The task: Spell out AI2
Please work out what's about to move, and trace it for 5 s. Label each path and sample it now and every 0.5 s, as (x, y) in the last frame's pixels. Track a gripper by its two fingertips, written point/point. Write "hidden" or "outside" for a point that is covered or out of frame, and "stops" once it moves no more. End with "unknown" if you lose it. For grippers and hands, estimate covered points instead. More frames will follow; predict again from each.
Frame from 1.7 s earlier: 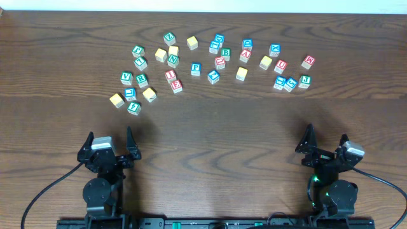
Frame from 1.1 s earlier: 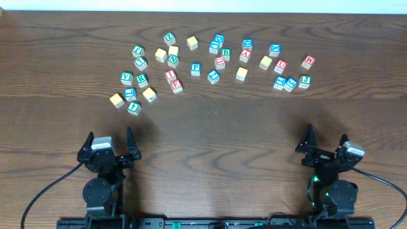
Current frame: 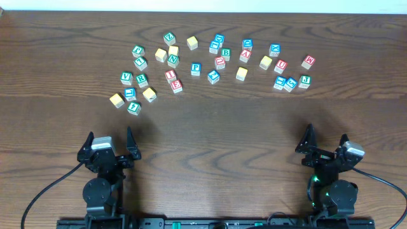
left gripper: (91, 132)/(129, 127) (91, 132)/(129, 127) (91, 132)/(129, 127) (91, 132)/(129, 127) (91, 132)/(129, 127) (91, 132)/(129, 127) (91, 132)/(129, 127) (91, 132)/(129, 126) (91, 119)/(130, 115) (100, 92)/(141, 90) (117, 80)/(157, 80)

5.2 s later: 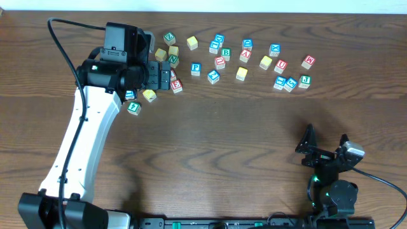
left gripper: (123, 79)/(163, 80) (125, 73)/(165, 73) (130, 63)/(169, 60) (156, 64)/(194, 66) (170, 59)/(208, 61) (192, 45)/(228, 51) (217, 48)/(250, 62) (223, 52)/(254, 66) (225, 54)/(253, 68) (228, 55)/(251, 68) (231, 56)/(248, 66)

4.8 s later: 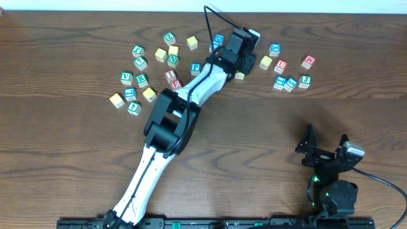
left gripper: (230, 56)/(249, 67) (232, 57)/(247, 65) (234, 56)/(245, 62) (230, 48)/(242, 53) (214, 58)/(226, 62) (201, 75)/(214, 77) (197, 90)/(208, 90) (195, 99)/(205, 99) (174, 96)/(194, 95) (154, 94)/(183, 91) (134, 91)/(172, 88)

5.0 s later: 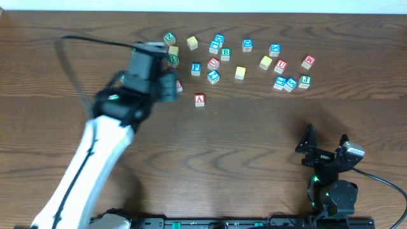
left gripper: (134, 91)/(172, 88) (92, 97)/(130, 89) (75, 100)/(113, 89) stops
right gripper: (310, 124)/(345, 134) (310, 124)/(345, 134) (310, 124)/(345, 134) (310, 124)/(345, 134) (309, 123)/(343, 132) (302, 117)/(340, 121) (295, 97)/(335, 97) (283, 85)/(323, 84) (253, 72)/(291, 67) (201, 55)/(235, 44) (167, 71)/(195, 59)

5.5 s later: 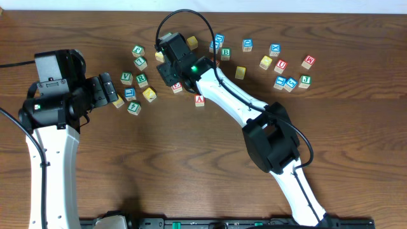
red letter I block: hidden hidden hidden hidden hidden hidden hidden hidden (215, 89) (216, 99) (214, 102)
right gripper: (166, 79)/(187, 69) (166, 81)/(185, 71) (166, 83)/(183, 74) (167, 85)/(180, 78) (167, 85)/(179, 79) (168, 85)/(178, 79) (169, 82)/(179, 77) (185, 81)/(196, 77) (209, 89)/(220, 88) (210, 98)/(222, 97) (209, 98)/(222, 98)

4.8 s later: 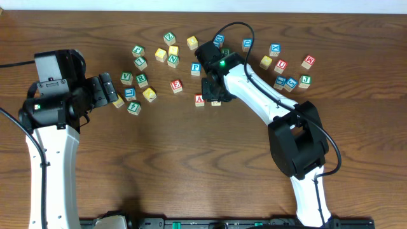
blue number 2 block: hidden hidden hidden hidden (214, 77) (214, 77) (212, 78) (212, 81) (214, 83) (221, 86) (224, 91)
right gripper: (210, 98)/(221, 98) (209, 98)/(223, 98) (212, 86)/(228, 87) (215, 74)/(233, 75) (216, 66)/(235, 68) (209, 70)/(227, 74) (207, 73)/(223, 79) (208, 76)/(220, 81) (209, 80)/(220, 81) (215, 84)/(227, 84) (218, 88)/(231, 88)

